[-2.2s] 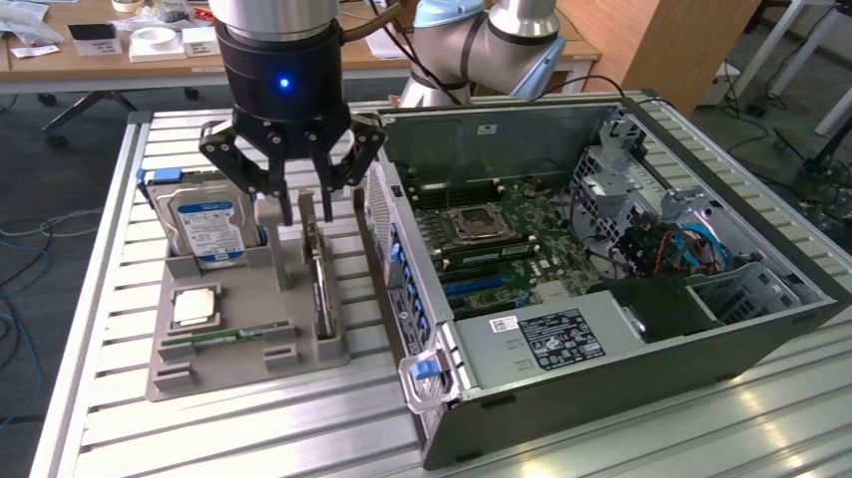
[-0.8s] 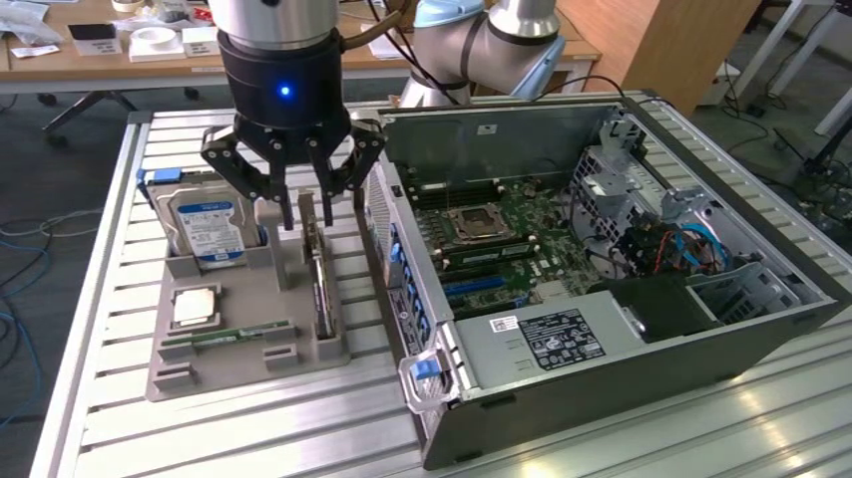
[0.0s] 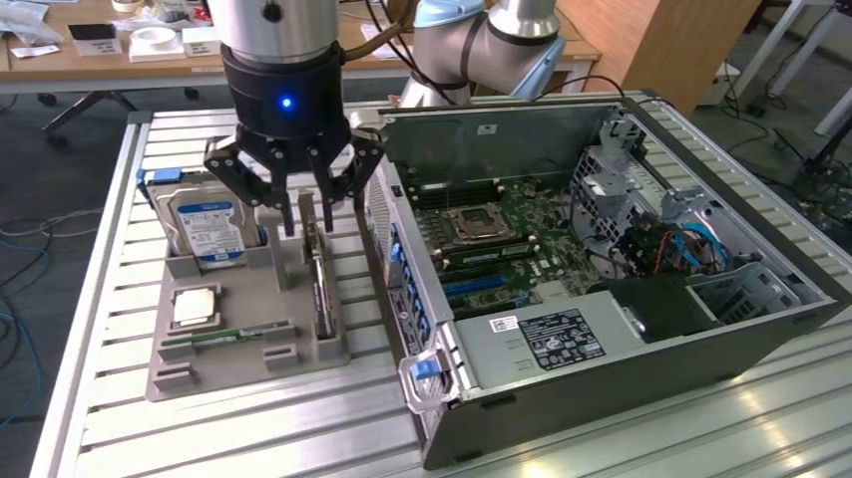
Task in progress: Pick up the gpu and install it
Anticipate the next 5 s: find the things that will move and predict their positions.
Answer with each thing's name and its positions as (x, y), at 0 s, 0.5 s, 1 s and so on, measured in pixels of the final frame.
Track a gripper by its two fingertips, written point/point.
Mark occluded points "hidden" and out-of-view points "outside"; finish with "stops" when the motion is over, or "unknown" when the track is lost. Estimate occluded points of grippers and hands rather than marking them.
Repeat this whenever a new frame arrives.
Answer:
gripper: (327, 227)/(292, 230) (327, 231)/(293, 234) (327, 235)/(293, 239) (328, 239)/(294, 242) (328, 242)/(294, 245) (328, 244)/(295, 248) stops

